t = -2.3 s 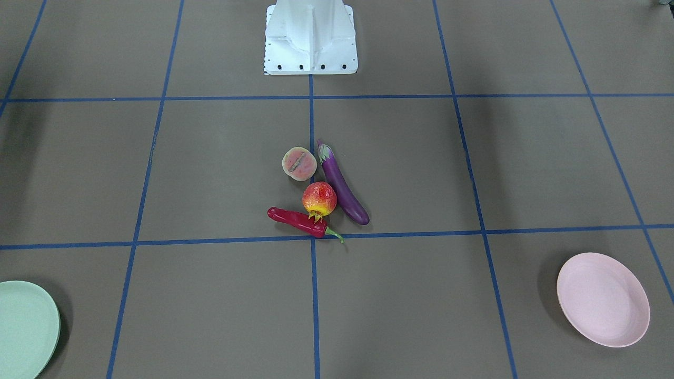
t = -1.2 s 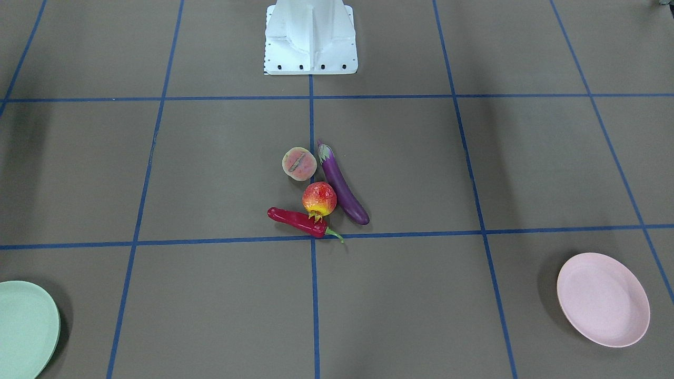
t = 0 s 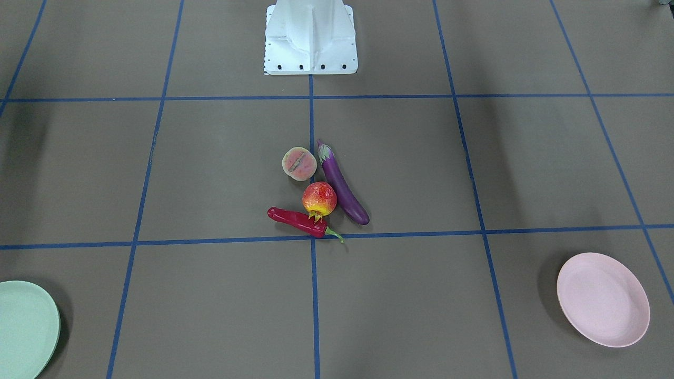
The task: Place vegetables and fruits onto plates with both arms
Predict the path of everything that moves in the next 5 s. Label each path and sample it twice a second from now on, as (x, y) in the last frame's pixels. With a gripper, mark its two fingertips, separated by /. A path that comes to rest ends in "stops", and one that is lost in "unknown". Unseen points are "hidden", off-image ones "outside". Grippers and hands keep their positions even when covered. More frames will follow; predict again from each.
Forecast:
robot's left gripper: outside outside/(662, 132) (659, 152)/(631, 148) (610, 168)/(582, 166) (591, 170)/(563, 167) stops
robot's right gripper: outside outside (87, 168)/(51, 177) (198, 171)/(161, 176) (275, 165)/(237, 172) (303, 154)/(268, 165) (308, 155)/(274, 169) (316, 156)/(284, 173) stops

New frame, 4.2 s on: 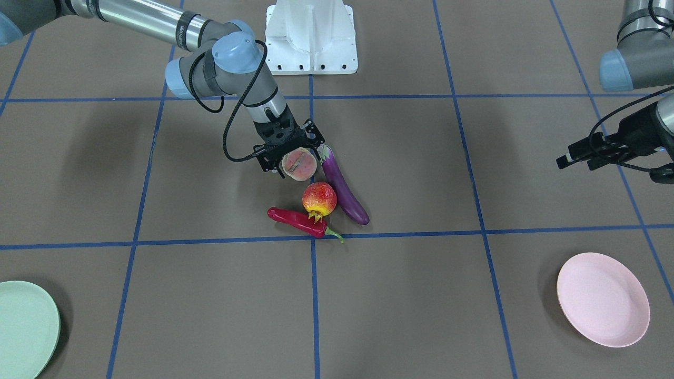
pale pink peach: (299, 163) (300, 163) (299, 164) (276, 173) (174, 211) hidden hidden hidden (0, 304) stops
robot's left gripper: (587, 168)/(558, 165) (587, 168)/(558, 166) (585, 169)/(556, 167) (541, 174)/(513, 180) (482, 181)/(451, 189) (407, 172)/(374, 180) (374, 164)/(340, 169) (358, 159)/(323, 162) (336, 166)/(301, 170) (343, 174)/(308, 178) (353, 175)/(318, 179)
robot's right gripper: (318, 159)/(286, 176) (318, 157)/(286, 173) (314, 159)/(286, 173) (293, 168)/(264, 181) (200, 204)/(167, 214) (73, 267)/(38, 268) outside outside outside stops

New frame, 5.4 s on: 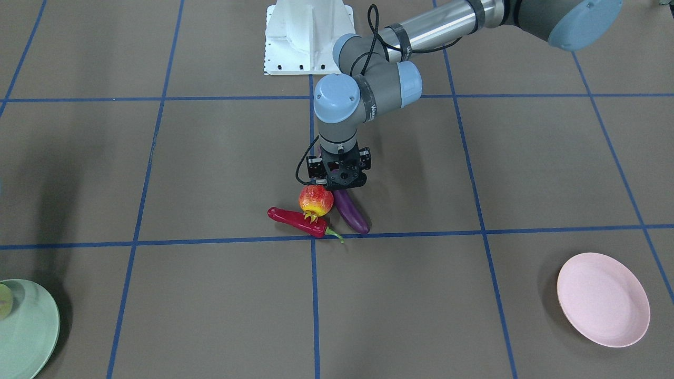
purple eggplant: (342, 195) (364, 195) (385, 196) (446, 217) (526, 247) (579, 271) (587, 285) (595, 300) stops
robot's left gripper: (354, 176)/(321, 181) (340, 178)/(324, 180) (360, 179)/(346, 181) (427, 186)/(413, 191) (501, 218)/(489, 224) (574, 260)/(561, 266) (600, 274)/(578, 284) (585, 257)/(552, 269) (565, 245)/(536, 261) (561, 244)/(531, 261) (560, 244)/(530, 260)
robot's right gripper: outside outside outside (29, 306)/outside (120, 253)/(82, 247) (179, 209)/(144, 205) (226, 186)/(193, 183) (279, 179)/(246, 174) (310, 187)/(277, 180) (327, 188)/(294, 180) (333, 194)/(300, 185)

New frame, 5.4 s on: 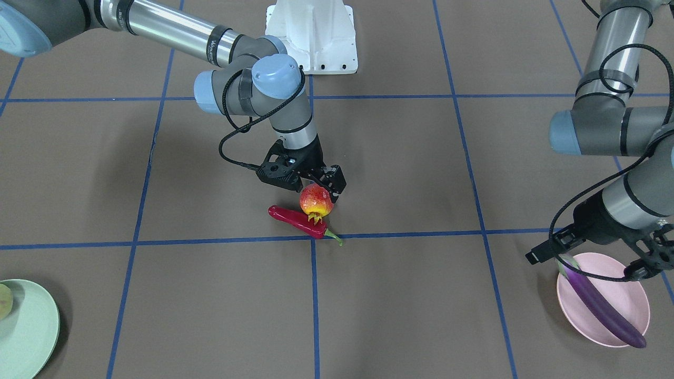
red-yellow pomegranate: (316, 200) (317, 200) (311, 203) (210, 245) (108, 287) (6, 330) hidden hidden hidden hidden hidden
red chili pepper: (302, 222) (302, 222) (302, 222) (302, 222) (302, 222) (302, 222) (302, 222) (302, 222) (302, 222) (302, 222) (352, 234)
robot's left gripper: (559, 244)/(530, 259) (559, 243)/(529, 259) (544, 242)/(513, 257) (468, 234)/(436, 248) (393, 211)/(365, 234) (359, 204)/(334, 230) (345, 201)/(321, 228) (320, 198)/(298, 226) (310, 211)/(289, 239) (307, 215)/(287, 241) (301, 226)/(293, 236)
robot's right gripper: (334, 200)/(302, 191) (332, 203)/(300, 193) (329, 202)/(304, 195) (279, 223)/(252, 215) (141, 283)/(110, 274) (15, 338)/outside outside outside outside (22, 341)/outside (25, 338)/outside

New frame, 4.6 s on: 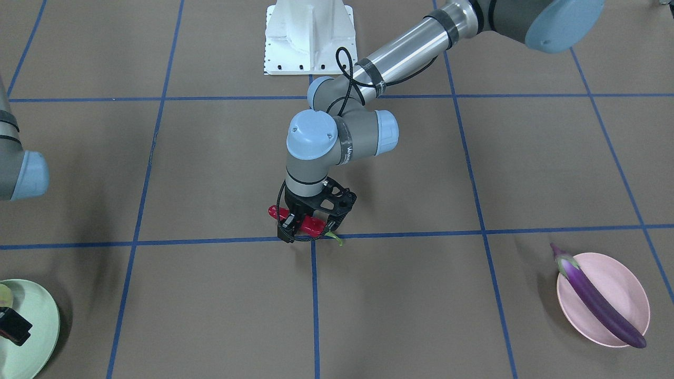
red chili pepper: (302, 222) (371, 238) (440, 255) (509, 271) (591, 266) (633, 266) (612, 275) stops
robot's left gripper: (306, 217)/(288, 240) (300, 227)/(293, 237) (356, 250)/(348, 261) (500, 270)/(492, 279) (617, 267)/(608, 274) (636, 262)/(626, 269) (636, 265)/(617, 277) (648, 253)/(617, 270) (635, 195)/(603, 201) (664, 145)/(627, 142) (673, 111)/(638, 107)
robot's right gripper: (23, 339)/outside (26, 338)/outside (34, 306)/outside (39, 235)/outside (35, 208)/outside (37, 205)/outside (36, 204)/outside (21, 199)/outside outside outside outside

